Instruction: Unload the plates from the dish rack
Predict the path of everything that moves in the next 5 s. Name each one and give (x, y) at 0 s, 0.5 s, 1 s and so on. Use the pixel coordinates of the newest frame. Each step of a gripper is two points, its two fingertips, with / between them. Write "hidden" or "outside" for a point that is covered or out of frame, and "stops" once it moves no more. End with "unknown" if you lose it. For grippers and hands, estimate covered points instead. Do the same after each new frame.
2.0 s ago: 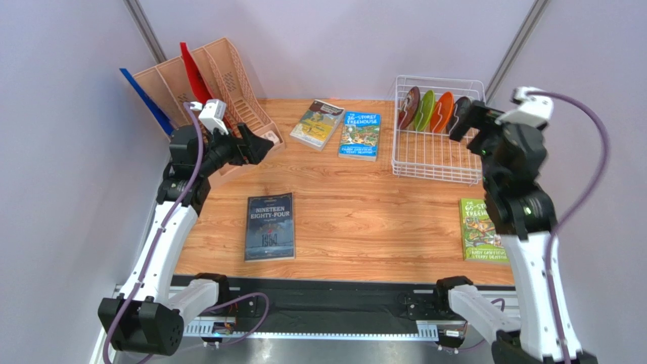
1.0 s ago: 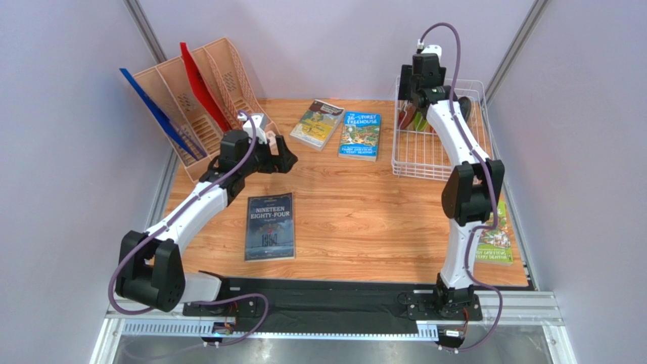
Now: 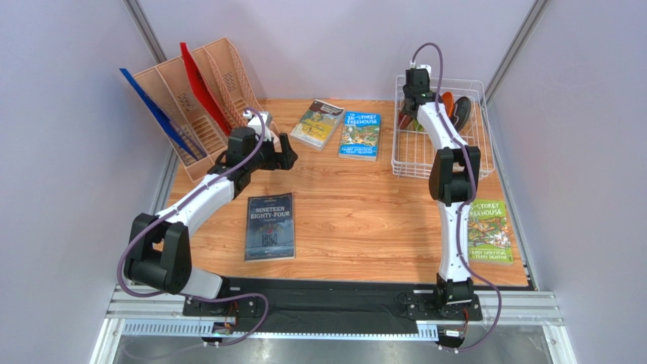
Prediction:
red floral plate: (409, 108) (406, 100) (427, 90) (375, 151) (358, 154) (356, 156) (337, 188) (332, 198) stops
robot's left gripper: (273, 155)/(296, 156) (270, 154)/(295, 155) (273, 149)/(297, 151) (310, 153)/(324, 153) (340, 166)/(346, 163) (344, 159)/(344, 159) (325, 188)/(325, 188) (318, 202)/(322, 201) (315, 200)/(322, 199) (311, 193)/(325, 192) (294, 190)/(317, 190)
robot's right gripper: (414, 111)/(419, 111) (413, 108)/(415, 108) (435, 87)/(437, 87) (387, 152)/(389, 153) (369, 159)/(370, 159) (362, 159)/(367, 161) (387, 137)/(412, 144) (424, 113)/(450, 124) (423, 106)/(443, 112) (428, 105)/(441, 107) (436, 107)/(436, 107)

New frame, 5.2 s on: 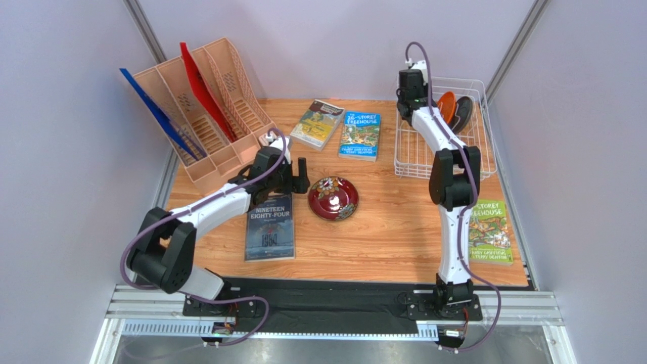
lime green plate: hidden hidden (378, 151) (358, 164) (349, 170) (333, 185) (333, 193) (331, 198) stops
robot's left gripper: (284, 182)/(309, 183) (293, 178)/(316, 181) (330, 173)/(345, 174) (351, 173)/(352, 173) (335, 179)/(335, 179) (322, 195)/(322, 195) (317, 201)/(329, 200) (306, 201)/(328, 201) (299, 202)/(323, 204) (298, 197)/(322, 200) (305, 188)/(327, 192)
robot's right gripper: (433, 104)/(433, 104) (445, 92)/(445, 92) (392, 160)/(392, 160) (377, 162)/(377, 163) (378, 152)/(398, 158) (413, 120)/(438, 129) (436, 116)/(460, 125) (437, 108)/(459, 114) (447, 113)/(454, 115) (452, 112)/(453, 112) (464, 103)/(464, 103)

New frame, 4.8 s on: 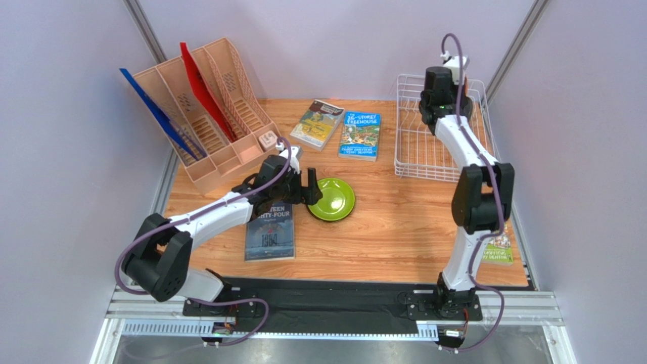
orange plate: (455, 97) (403, 136) (366, 167) (360, 177) (334, 190) (331, 193) (324, 196) stops
robot's left gripper: (298, 192)/(322, 195) (325, 178)/(343, 183) (336, 171)/(351, 175) (344, 172)/(344, 172) (317, 188)/(317, 188) (313, 189)/(317, 189) (301, 193)/(325, 192) (297, 192)/(321, 193) (299, 190)/(324, 191) stops
robot's right gripper: (466, 102)/(466, 102) (417, 144)/(418, 144) (381, 175)/(381, 175) (367, 178)/(379, 182) (406, 135)/(435, 143) (443, 118)/(472, 131) (453, 112)/(477, 121) (463, 109)/(480, 113) (471, 108)/(472, 109) (467, 109)/(468, 109) (480, 97)/(481, 97)

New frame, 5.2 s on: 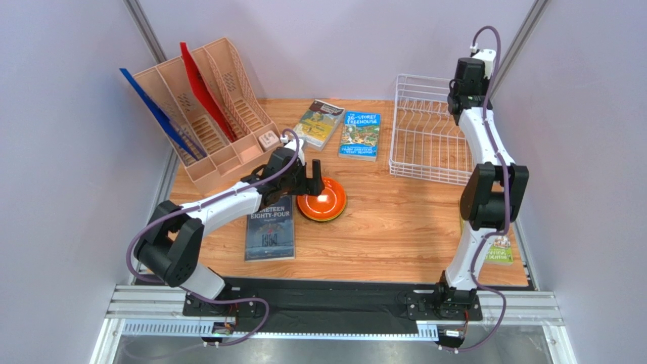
dark grey-blue plate: (464, 102) (429, 116) (378, 166) (364, 173) (362, 172) (352, 174) (341, 182) (324, 191) (320, 194) stops
robot's left gripper: (299, 184)/(323, 186) (310, 180)/(333, 183) (318, 177)/(338, 179) (321, 177)/(340, 178) (320, 172)/(339, 174) (339, 172)/(343, 172) (335, 173)/(335, 173) (312, 184)/(313, 184) (309, 185)/(314, 185) (298, 190)/(318, 188) (280, 183)/(306, 182)
robot's right gripper: (481, 97)/(482, 97) (444, 114)/(445, 114) (393, 163)/(393, 163) (378, 169)/(378, 170) (379, 168)/(379, 169) (364, 172)/(365, 172) (356, 170)/(366, 177) (368, 167)/(382, 173) (369, 169)/(383, 175) (373, 172)/(389, 178) (390, 169)/(410, 174)

